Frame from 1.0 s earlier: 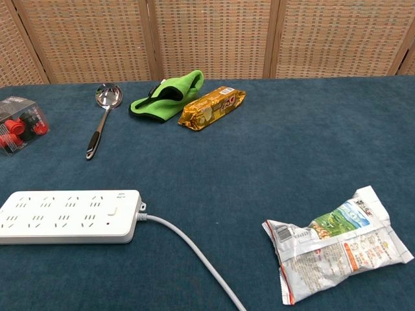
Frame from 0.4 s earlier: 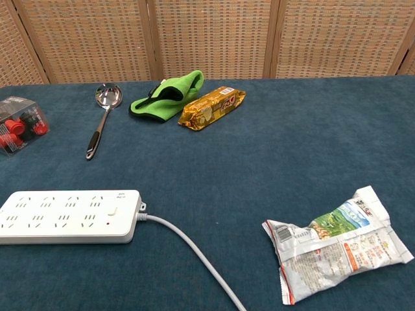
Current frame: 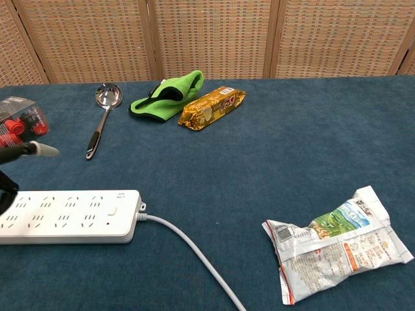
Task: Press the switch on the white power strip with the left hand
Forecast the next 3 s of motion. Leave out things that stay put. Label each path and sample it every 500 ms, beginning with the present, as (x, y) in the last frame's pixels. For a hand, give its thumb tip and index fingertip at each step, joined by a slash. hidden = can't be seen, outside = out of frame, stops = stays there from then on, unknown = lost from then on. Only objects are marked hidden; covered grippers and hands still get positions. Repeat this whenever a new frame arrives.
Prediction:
left robot hand: (1, 211)/(59, 153) (43, 255)/(107, 192) (51, 260)/(111, 211) (58, 262)/(116, 212) (58, 263)/(116, 212) (55, 260)/(113, 213) outside

